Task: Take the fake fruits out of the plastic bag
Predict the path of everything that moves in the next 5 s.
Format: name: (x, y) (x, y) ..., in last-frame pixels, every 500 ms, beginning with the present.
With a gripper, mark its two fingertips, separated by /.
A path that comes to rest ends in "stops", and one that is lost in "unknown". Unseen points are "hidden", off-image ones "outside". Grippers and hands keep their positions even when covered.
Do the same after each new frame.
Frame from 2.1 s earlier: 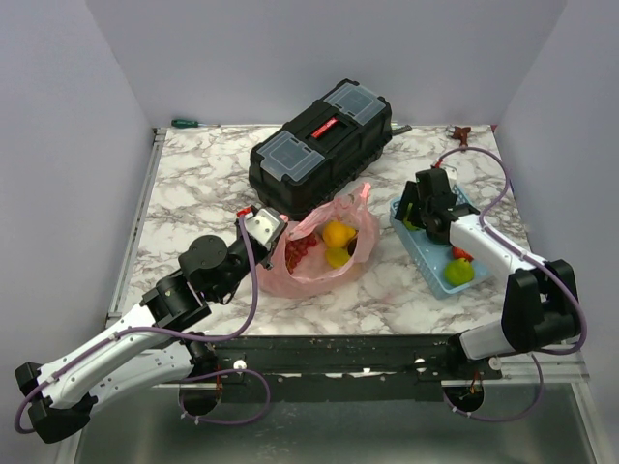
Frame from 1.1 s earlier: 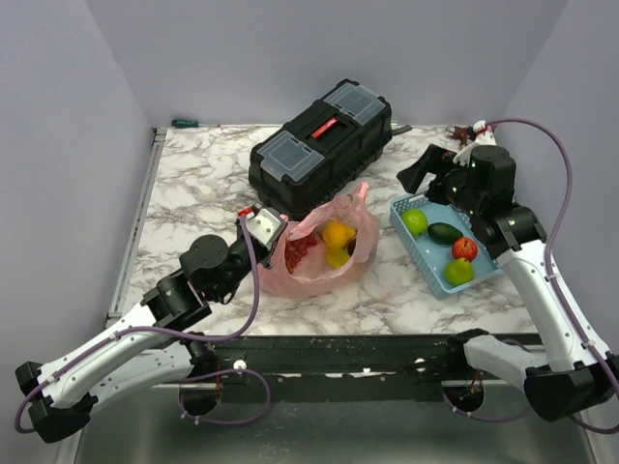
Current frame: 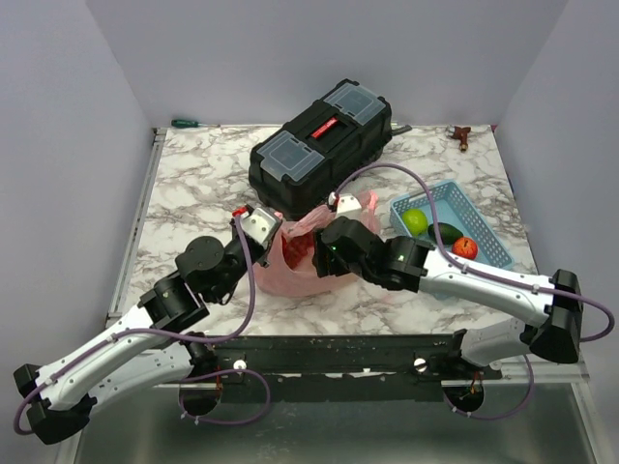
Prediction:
pink plastic bag: (317, 249) (319, 259) (330, 272) (329, 276) (324, 277) (316, 282) (314, 282) (312, 282) (307, 283) (301, 284) (296, 284)
round bright red fruit: hidden hidden hidden (275, 276) (275, 275) hidden hidden hidden hidden (269, 285) (266, 286)
yellow starfruit: hidden hidden (341, 264) (344, 267) (342, 266) (338, 268) (335, 269) (339, 270) (335, 270) (329, 269) (321, 267)
robot's left gripper: (280, 218)/(280, 218) (287, 222)/(288, 222) (281, 287)/(281, 287) (278, 292)/(300, 295) (236, 276)/(256, 286) (297, 301)/(311, 309) (272, 292)/(300, 301) (255, 300)/(278, 306) (250, 296)/(250, 296) (236, 299)/(236, 299) (242, 299)/(242, 299)
robot's right gripper: (315, 259)/(336, 254) (325, 285)/(346, 278) (333, 306)/(351, 301) (310, 296)/(328, 291) (253, 319)/(267, 312) (280, 307)/(303, 300) (297, 303)/(319, 298) (279, 289)/(301, 285) (274, 283)/(295, 280) (259, 277)/(286, 272) (244, 283)/(270, 273)

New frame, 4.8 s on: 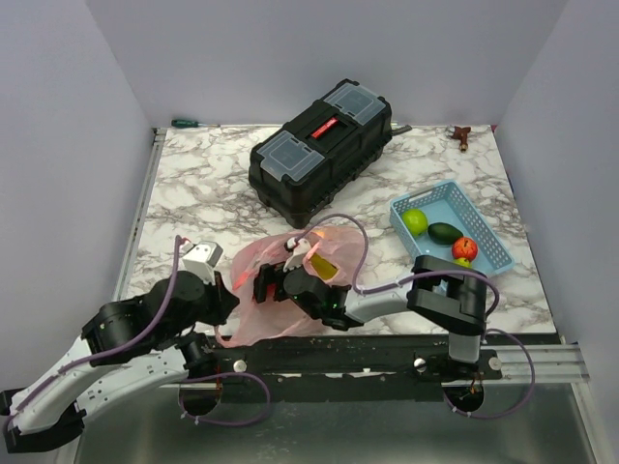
round bright red fruit: (266, 286) (266, 286) (266, 281) (267, 276) (320, 248) (398, 220) hidden (436, 250) (432, 250) stops
robot's right gripper: (249, 281)/(277, 272) (255, 279)/(272, 273) (270, 270)/(288, 265) (267, 276)/(284, 271) (270, 258)/(286, 251) (393, 216)/(413, 220) (422, 238)/(445, 246) (448, 234)/(468, 245) (427, 240)/(447, 249) (421, 237)/(450, 250) (410, 222)/(438, 235)

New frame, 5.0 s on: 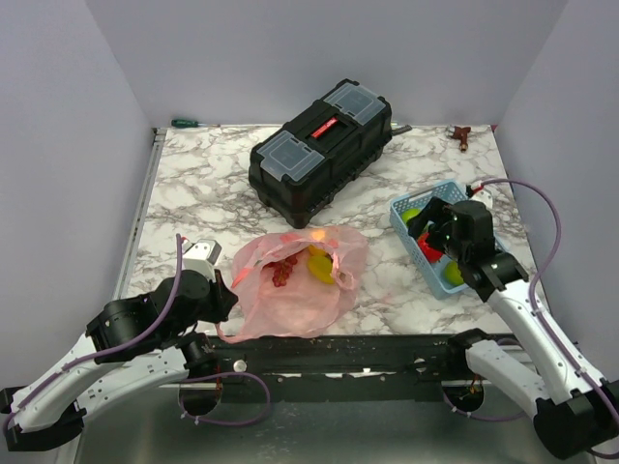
yellow starfruit: (322, 269) (322, 269) (322, 269) (322, 268) (321, 265) hidden hidden hidden (287, 271) (304, 254) (336, 225)
robot's right gripper: (410, 222)/(437, 234) (333, 233)/(353, 235) (245, 291)/(269, 272) (285, 301)/(304, 291) (310, 290)/(334, 277) (312, 278)/(337, 260) (308, 268)/(323, 257) (296, 273)/(310, 264) (285, 278)/(300, 269) (279, 269)/(293, 259) (304, 236)/(319, 229)

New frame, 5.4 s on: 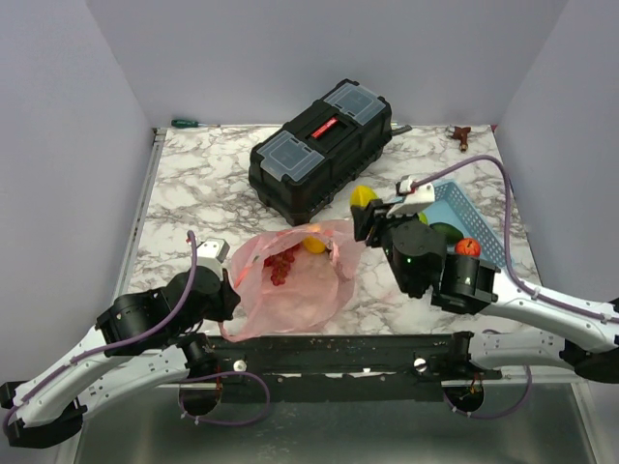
yellow starfruit: (364, 199) hidden hidden (438, 207) stops
robot's right gripper: (357, 204)/(378, 203) (435, 197)/(452, 205) (444, 204)/(457, 214) (435, 199)/(458, 215) (414, 197)/(437, 210) (353, 206)/(369, 212) (252, 272)/(271, 256) (289, 289)/(313, 273) (308, 268)/(331, 256) (324, 256)/(351, 243) (324, 250)/(339, 243)

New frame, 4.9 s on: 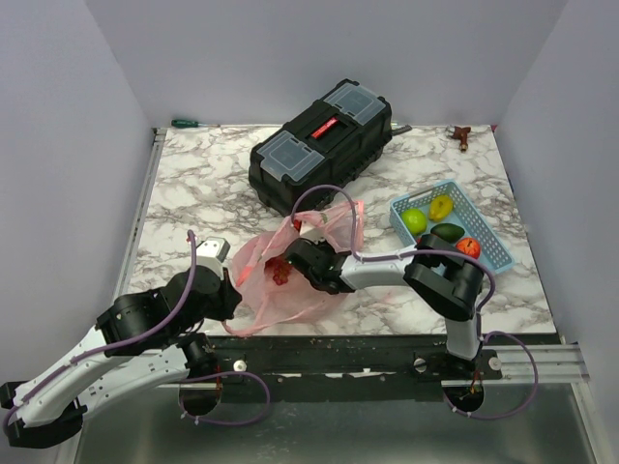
pink plastic bag: (296, 271) (300, 271) (307, 275) (311, 278) (311, 277) (309, 277) (307, 277) (302, 277) (297, 279) stops
bunch of red grapes: (280, 268) (279, 268) (280, 271) hidden hidden hidden hidden (290, 272) (286, 281) (298, 243) (308, 203)
robot's left gripper: (240, 296)/(241, 296) (241, 296)/(241, 296) (260, 304)/(260, 304) (289, 316)/(289, 316) (282, 315)/(282, 315) (281, 319)/(281, 319) (274, 322)/(274, 322) (252, 311)/(252, 311) (243, 308)/(243, 308) stops
robot's right gripper: (324, 251)/(345, 241) (329, 253)/(334, 251) (315, 261)/(324, 258) (306, 261)/(328, 253) (280, 270)/(302, 260) (265, 274)/(290, 265) (287, 263)/(295, 260) (289, 265)/(294, 262) (286, 288)/(291, 285) (298, 251)/(302, 249) (363, 171)/(368, 171)

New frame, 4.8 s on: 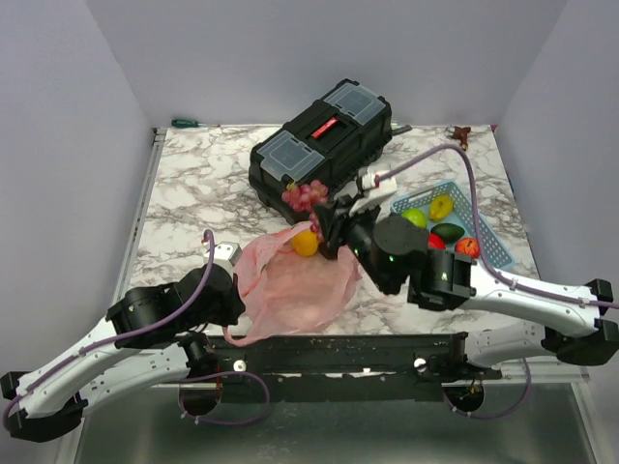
pink plastic bag: (295, 280) (295, 279) (295, 279) (295, 279) (295, 279) (295, 279) (298, 278) (312, 272) (304, 278) (293, 284) (288, 286)
bunch of red grapes: (308, 203) hidden (432, 222) (428, 227) (429, 227) hidden (429, 227) stops
small red fruit: hidden hidden hidden hidden hidden hidden hidden hidden (291, 267) (290, 262) (276, 262)
robot's left gripper: (244, 307)/(244, 307) (241, 305)/(241, 305) (241, 305)/(241, 305) (241, 305)/(242, 305) (242, 305)/(242, 305) (242, 305)/(242, 305) (242, 305)/(242, 305) (265, 295)/(265, 295) (261, 311)/(262, 311) (246, 323)/(246, 323) (245, 320)/(245, 321)
robot's right gripper: (316, 202)/(322, 200) (434, 176)/(439, 178) (440, 214)/(443, 216) (422, 209)/(444, 221) (385, 179)/(409, 185) (276, 258)/(300, 238) (265, 301)/(283, 285) (293, 286)/(312, 279) (286, 297)/(313, 286) (271, 279)/(302, 267) (260, 275)/(289, 259)

